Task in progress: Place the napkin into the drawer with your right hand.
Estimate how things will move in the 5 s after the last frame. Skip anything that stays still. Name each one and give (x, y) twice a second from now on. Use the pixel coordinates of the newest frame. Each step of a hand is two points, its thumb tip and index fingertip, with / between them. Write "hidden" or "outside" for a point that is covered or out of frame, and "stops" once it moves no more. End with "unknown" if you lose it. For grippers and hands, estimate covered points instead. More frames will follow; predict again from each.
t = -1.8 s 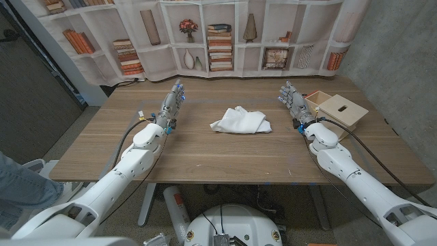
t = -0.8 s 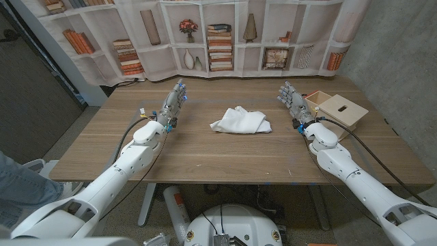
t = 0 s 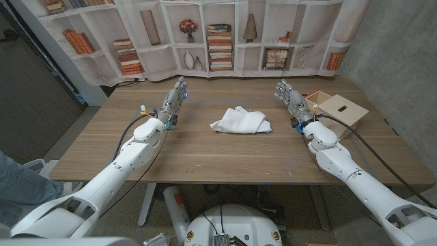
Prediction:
right robot hand: (287, 85)/(283, 79) (284, 85)/(280, 80) (280, 87)/(276, 81) (276, 87)/(272, 81) (272, 88)/(268, 82) (269, 89)/(266, 82) (267, 90)/(264, 82) (264, 91)/(261, 82) (261, 92)/(260, 82) (257, 93)/(259, 82) (254, 93)/(258, 81)

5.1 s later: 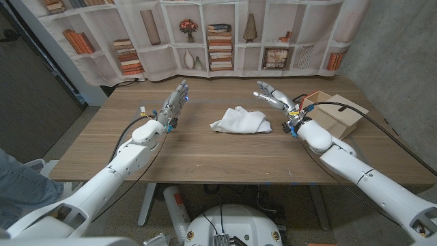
right robot hand: (253, 94)/(258, 81) (253, 95)/(257, 81) (252, 97)/(256, 82) (251, 99)/(255, 82) (249, 101)/(253, 82) (248, 103)/(252, 84) (247, 105)/(250, 85) (245, 107)/(248, 87) (244, 109)/(247, 87) (243, 111)/(246, 88) (242, 113)/(245, 90)

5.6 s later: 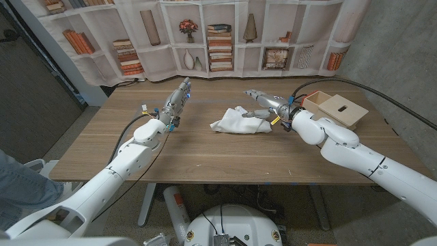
right robot hand: (242, 115)/(244, 92) (240, 118)/(241, 94) (239, 120)/(240, 96) (238, 122)/(239, 99) (239, 124)/(239, 101) (239, 126)/(238, 102) (240, 127)/(239, 104) (240, 128)/(239, 106) (241, 130)/(240, 109) (242, 132)/(241, 113) (243, 132)/(243, 116)

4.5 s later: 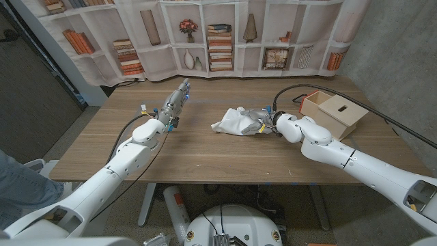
white cloth napkin: (241, 123) (242, 124) (242, 124) (243, 124) (244, 124) (243, 123) (244, 120) (245, 116) (247, 111) (249, 107) (250, 103)
right robot hand: (242, 132)/(241, 113) (243, 133)/(242, 116) (245, 131)/(244, 118) (246, 128)/(247, 118) (245, 125)/(247, 118) (245, 122)/(247, 116) (247, 118)/(248, 113) (249, 113)/(250, 109) (251, 109)/(252, 104) (253, 105)/(255, 100) (255, 100)/(257, 96)

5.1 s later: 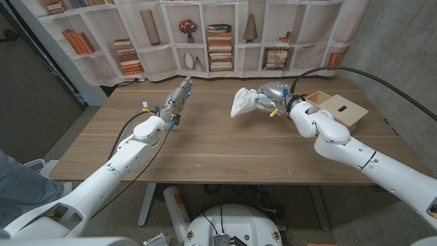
white cloth napkin: (251, 102) (251, 98) (251, 94) (252, 91) (253, 89) (255, 86) (257, 84) (259, 83) (261, 81) (265, 79) (270, 77)
right robot hand: (255, 99)/(257, 95) (256, 95)/(258, 91) (256, 92)/(258, 87) (257, 88)/(259, 84) (259, 85)/(261, 81) (260, 83)/(262, 79) (263, 81)/(265, 77) (265, 79)/(267, 75) (268, 78)/(270, 74) (272, 76)/(274, 72) (278, 75)/(280, 71)

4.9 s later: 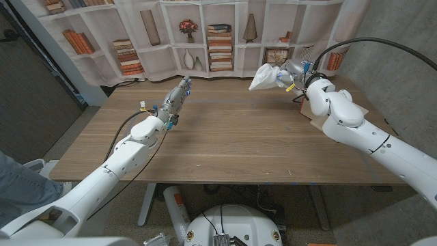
white cloth napkin: (269, 78) (272, 76) (277, 75) (282, 75) (287, 74) (293, 75) (296, 77) (300, 79) (304, 81) (305, 85) (306, 87)
right robot hand: (277, 75)/(279, 71) (281, 74)/(283, 70) (286, 73)/(288, 69) (291, 73)/(293, 69) (297, 72)/(299, 69) (302, 74)/(304, 70) (305, 76)/(308, 72) (309, 78)/(311, 75) (313, 81)/(315, 77) (314, 84)/(316, 80) (313, 87)/(316, 82)

